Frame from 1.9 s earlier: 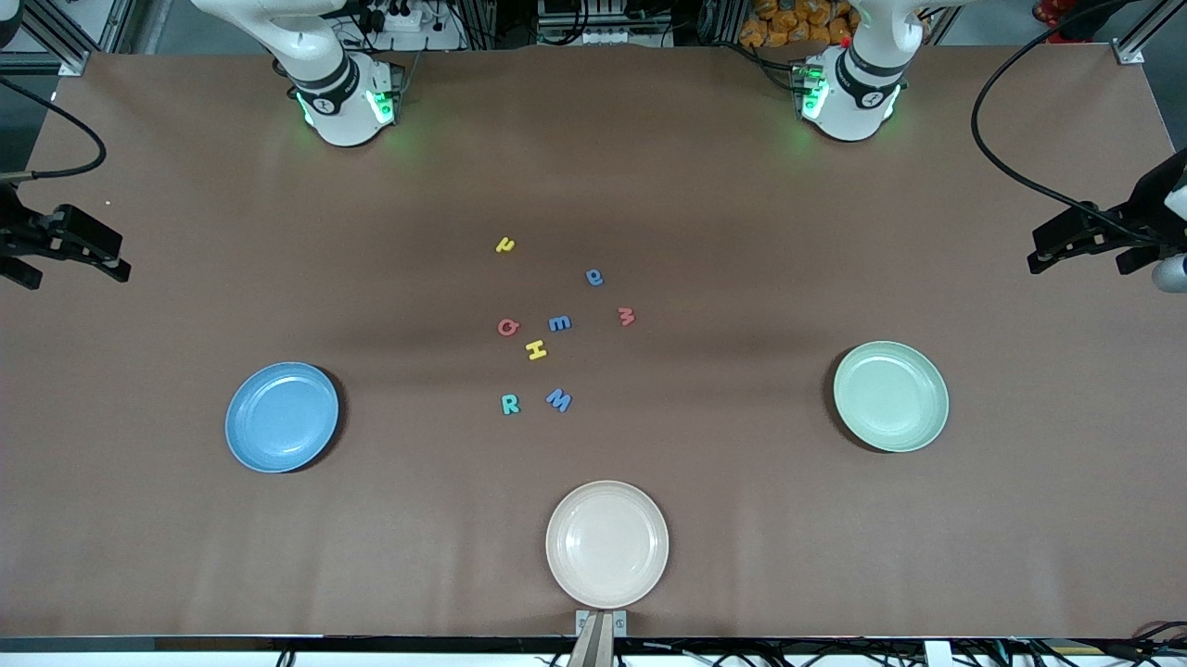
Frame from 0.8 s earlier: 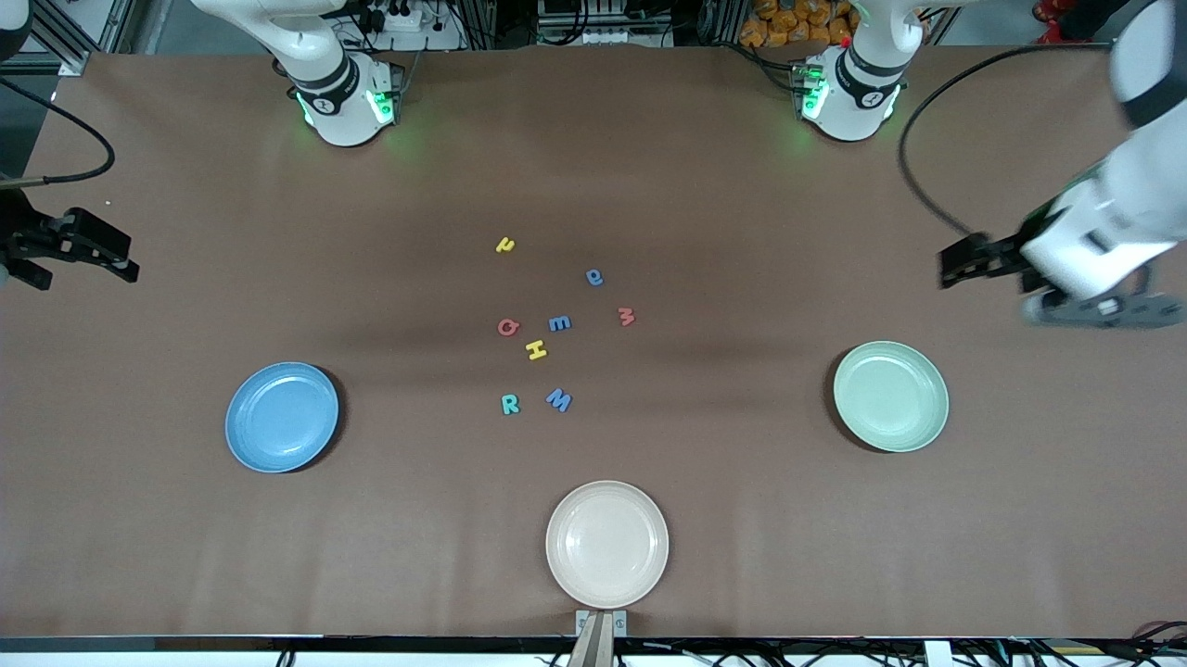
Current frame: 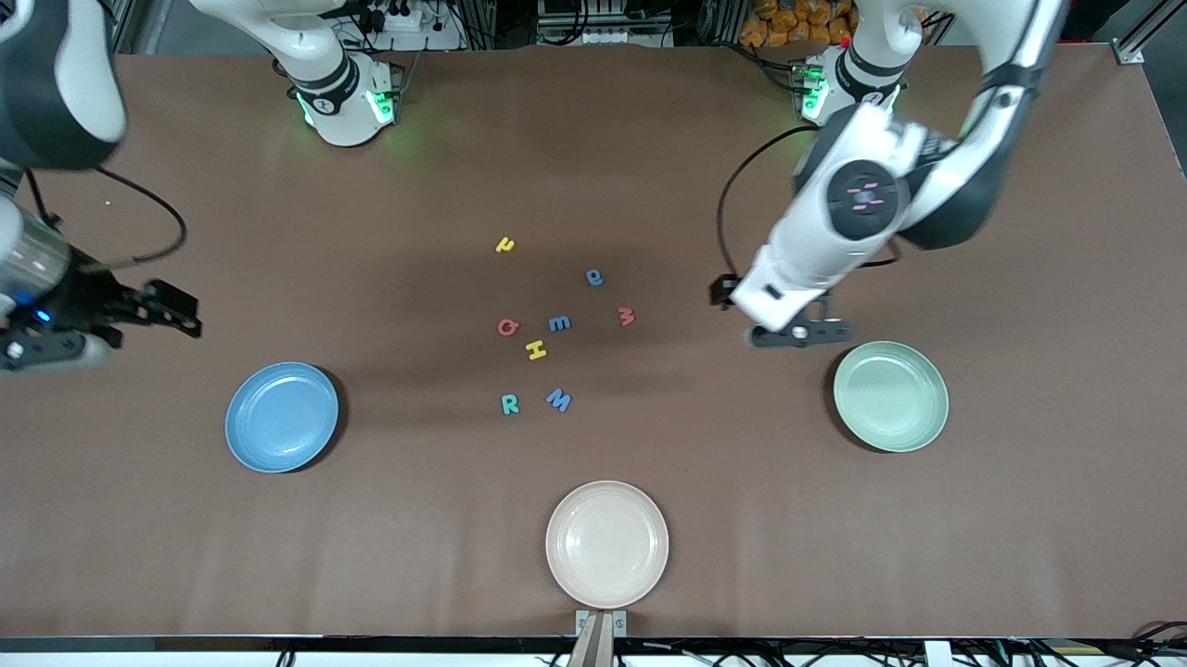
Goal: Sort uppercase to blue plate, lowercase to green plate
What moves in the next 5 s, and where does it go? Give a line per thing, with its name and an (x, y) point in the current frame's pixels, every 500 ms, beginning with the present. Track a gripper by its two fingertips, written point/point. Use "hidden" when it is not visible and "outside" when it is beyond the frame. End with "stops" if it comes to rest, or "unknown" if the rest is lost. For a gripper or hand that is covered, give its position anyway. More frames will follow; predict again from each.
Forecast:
robot's left gripper: (726, 305)/(785, 302) (659, 310)/(712, 302) (627, 316)/(676, 305) (619, 327)/(665, 315) (607, 326)/(649, 313) (606, 324)/(642, 313) (612, 324)/(636, 316) (631, 344)/(644, 339) (729, 380)/(744, 376) (856, 404)/(872, 401) (891, 406)/(905, 402)
robot's right gripper: (125, 340)/(197, 330) (205, 395)/(270, 383) (286, 413)/(344, 398) (315, 420)/(371, 403) (332, 416)/(386, 400) (446, 414)/(497, 401) (465, 419)/(514, 409) (478, 413)/(526, 402) (483, 415)/(531, 404) (483, 412)/(529, 402) (497, 411)/(514, 407)

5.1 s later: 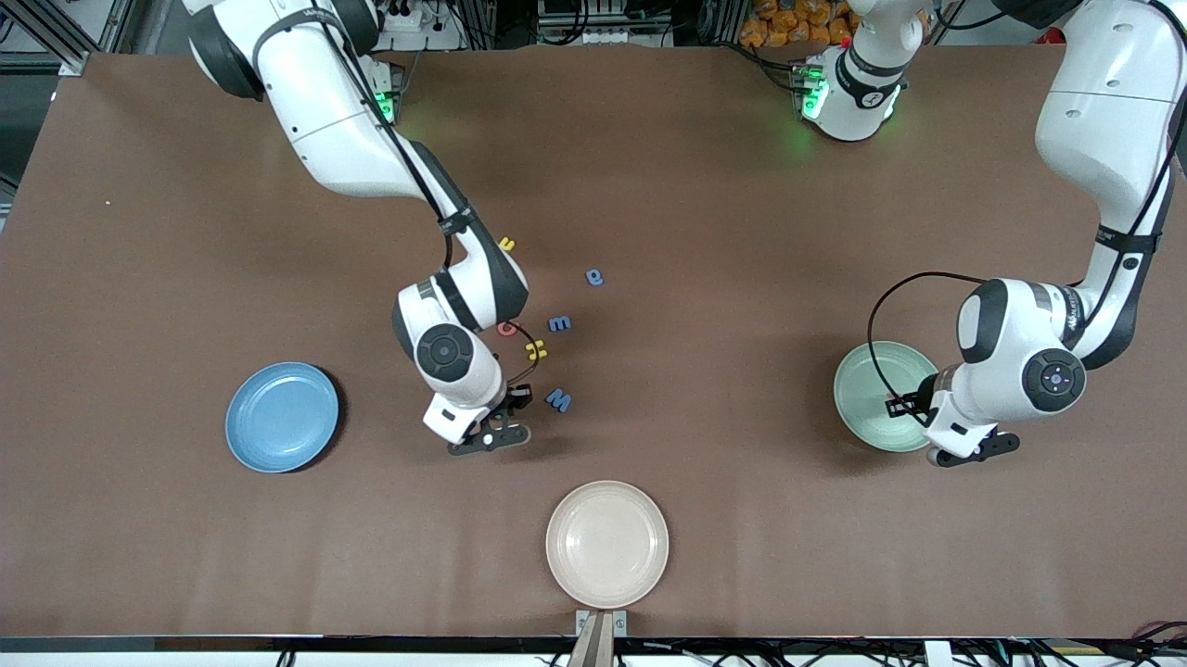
robot's left gripper: (893, 408)/(911, 403) (871, 414)/(921, 403) (779, 390)/(831, 382) (665, 335)/(716, 324) (611, 284)/(657, 269) (590, 287)/(629, 274) (583, 284)/(615, 274) (586, 284)/(611, 276) (592, 286)/(604, 282) (633, 329)/(647, 325) (753, 389)/(768, 386)
robot's right gripper: (494, 413)/(510, 410) (404, 435)/(420, 433) (284, 432)/(300, 427) (262, 427)/(287, 417) (255, 431)/(305, 410) (313, 423)/(362, 402) (362, 404)/(411, 386) (372, 398)/(422, 383) (386, 392)/(435, 380) (420, 378)/(470, 370) (463, 364)/(513, 358)

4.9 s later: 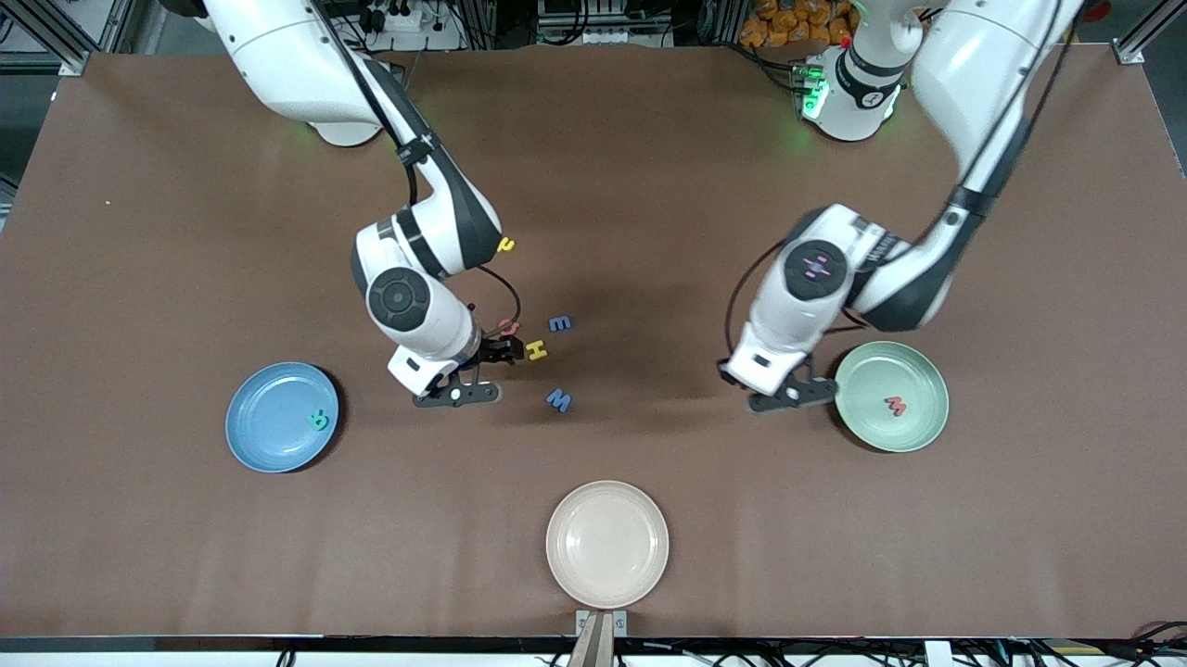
yellow uppercase H: (536, 350) (536, 350) (536, 350) (536, 350) hidden hidden hidden hidden hidden (299, 424) (302, 426)
robot's left gripper: (740, 383)/(754, 380) (847, 410)/(862, 410) (864, 417)/(886, 417) (856, 423)/(908, 422) (854, 417)/(907, 418) (855, 410)/(910, 411) (847, 403)/(903, 403) (799, 391)/(854, 391) (714, 357)/(770, 367) (653, 332)/(704, 350) (602, 308)/(653, 326)
robot's right gripper: (459, 365)/(509, 359) (486, 351)/(534, 346) (500, 346)/(547, 342) (501, 351)/(547, 347) (504, 353)/(550, 349) (507, 356)/(548, 352) (520, 356)/(538, 355) (455, 380)/(474, 377) (329, 416)/(348, 409) (262, 429)/(287, 417) (260, 435)/(310, 411)

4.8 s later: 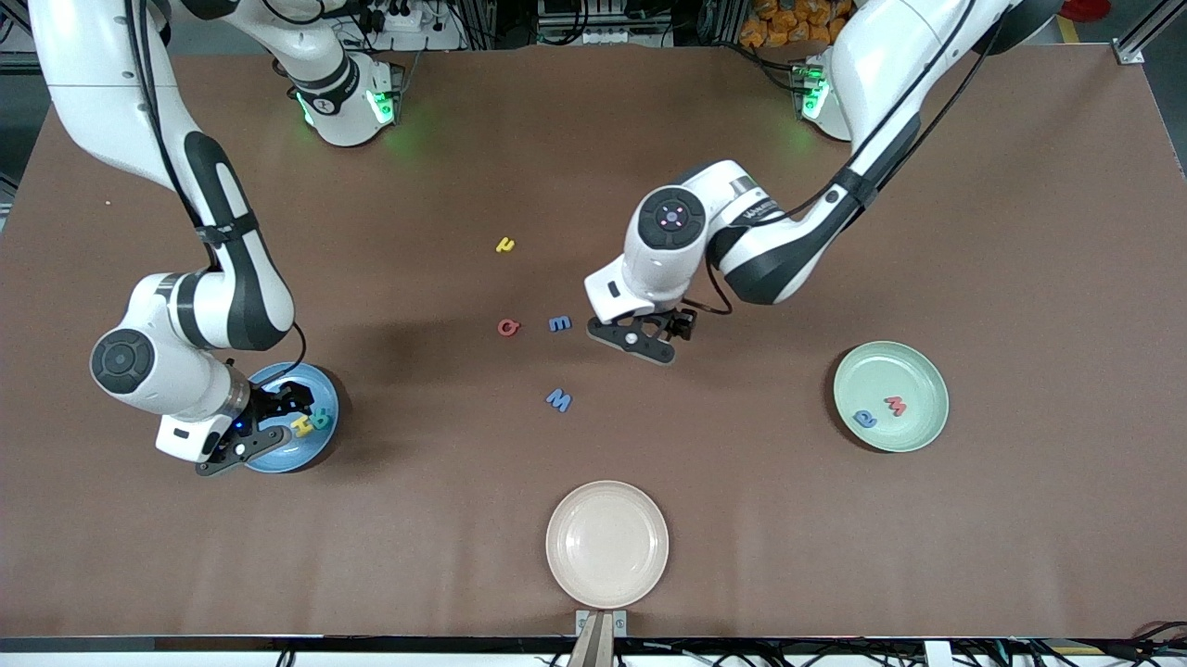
robot's left gripper: (617, 316)/(667, 335) (563, 287)/(612, 300) (515, 269)/(563, 283) (500, 259)/(544, 275) (490, 252)/(532, 269) (487, 243)/(527, 261) (487, 241)/(525, 258) (486, 240)/(521, 257) stops
robot's right gripper: (257, 434)/(305, 411) (276, 435)/(326, 412) (276, 435)/(325, 413) (281, 435)/(331, 414) (307, 433)/(358, 415) (307, 432)/(358, 415) (332, 416)/(383, 404) (323, 419)/(375, 410) (280, 447)/(333, 442) (279, 462)/(333, 457) (303, 468)/(356, 461)

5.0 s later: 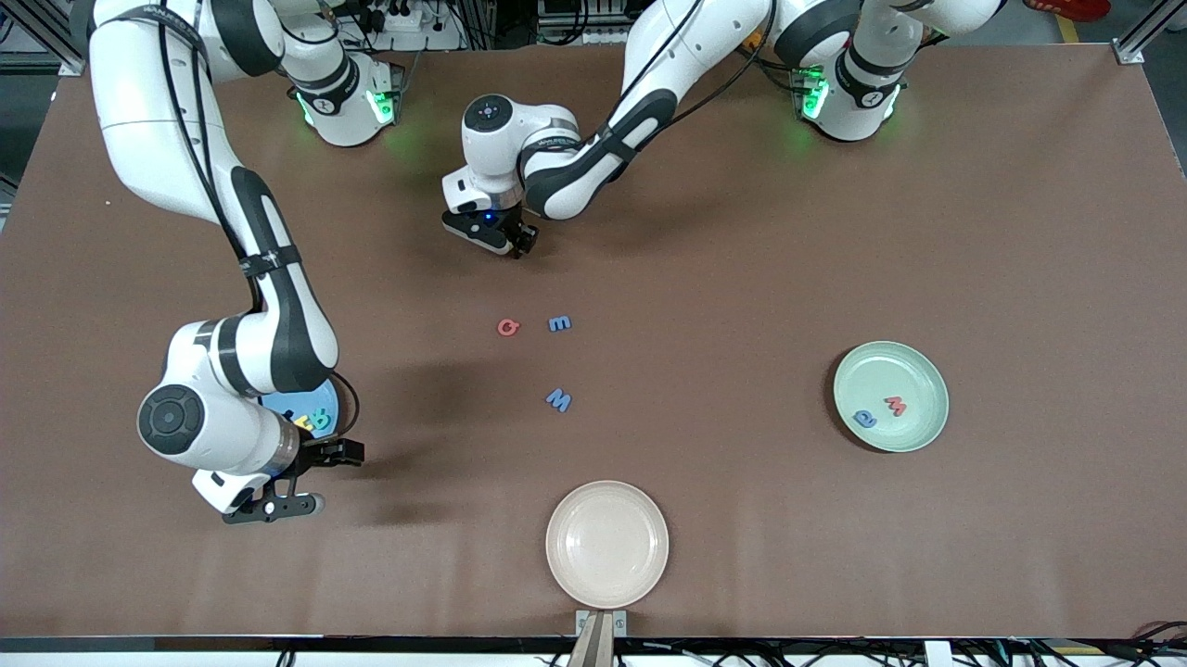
blue uppercase W: (558, 400) (558, 400) (558, 400) (558, 400) hidden hidden hidden hidden hidden hidden (275, 424)
robot's left gripper: (491, 241)/(516, 253) (497, 245)/(507, 250) (508, 262)/(519, 266) (591, 318)/(605, 320) (760, 385)/(776, 388) (862, 403)/(877, 406) (885, 406)/(900, 409) (866, 406)/(905, 413) (840, 401)/(893, 414) (777, 379)/(830, 400) (633, 317)/(673, 354)
robot's right gripper: (303, 468)/(356, 461) (313, 467)/(366, 459) (327, 465)/(379, 456) (411, 446)/(462, 427) (499, 420)/(540, 389) (535, 421)/(572, 388) (536, 420)/(572, 387) (549, 416)/(572, 394) (529, 431)/(543, 419) (405, 456)/(423, 447) (279, 434)/(298, 428)

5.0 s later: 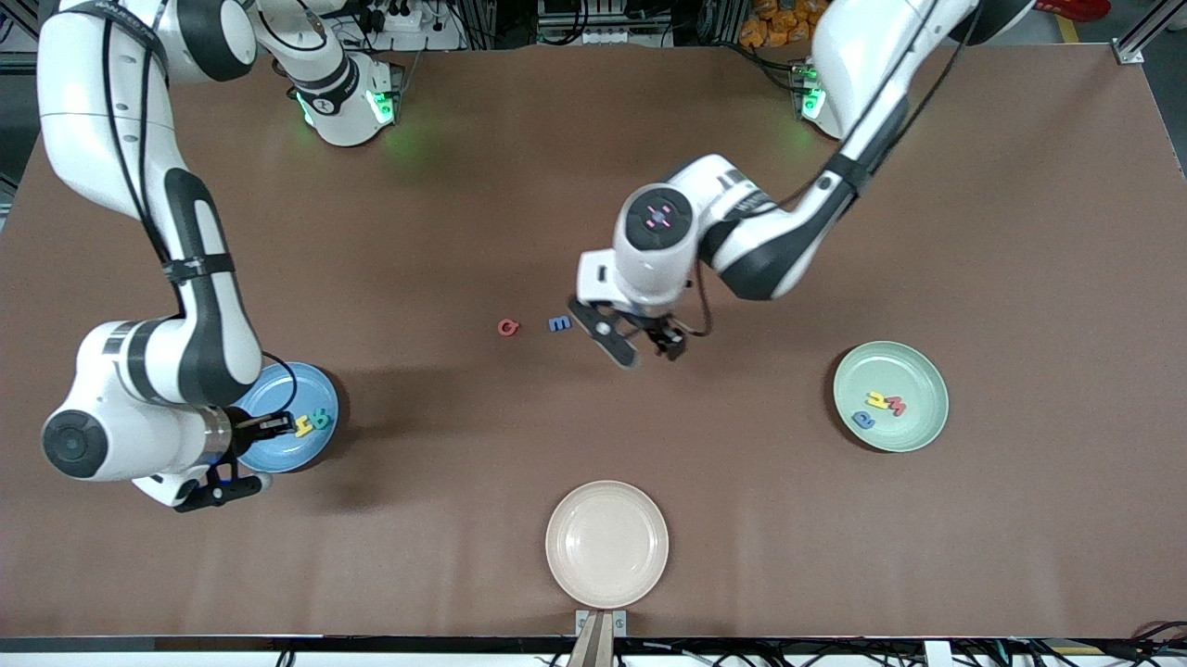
robot's left gripper: (623, 312)/(661, 351) (592, 306)/(609, 352) (570, 294)/(583, 340) (553, 298)/(564, 342) (554, 300)/(564, 343) (553, 302)/(562, 341) (554, 306)/(560, 339) (556, 322)/(558, 335) (591, 347)/(597, 360) (703, 372)/(713, 384) (849, 389)/(862, 398)
robot's right gripper: (275, 431)/(294, 426) (250, 430)/(297, 420) (280, 453)/(329, 440) (301, 467)/(349, 453) (302, 468)/(350, 454) (300, 471)/(347, 459) (300, 471)/(347, 459) (303, 471)/(350, 458) (334, 462)/(382, 450) (394, 423)/(443, 419) (416, 402)/(466, 385)

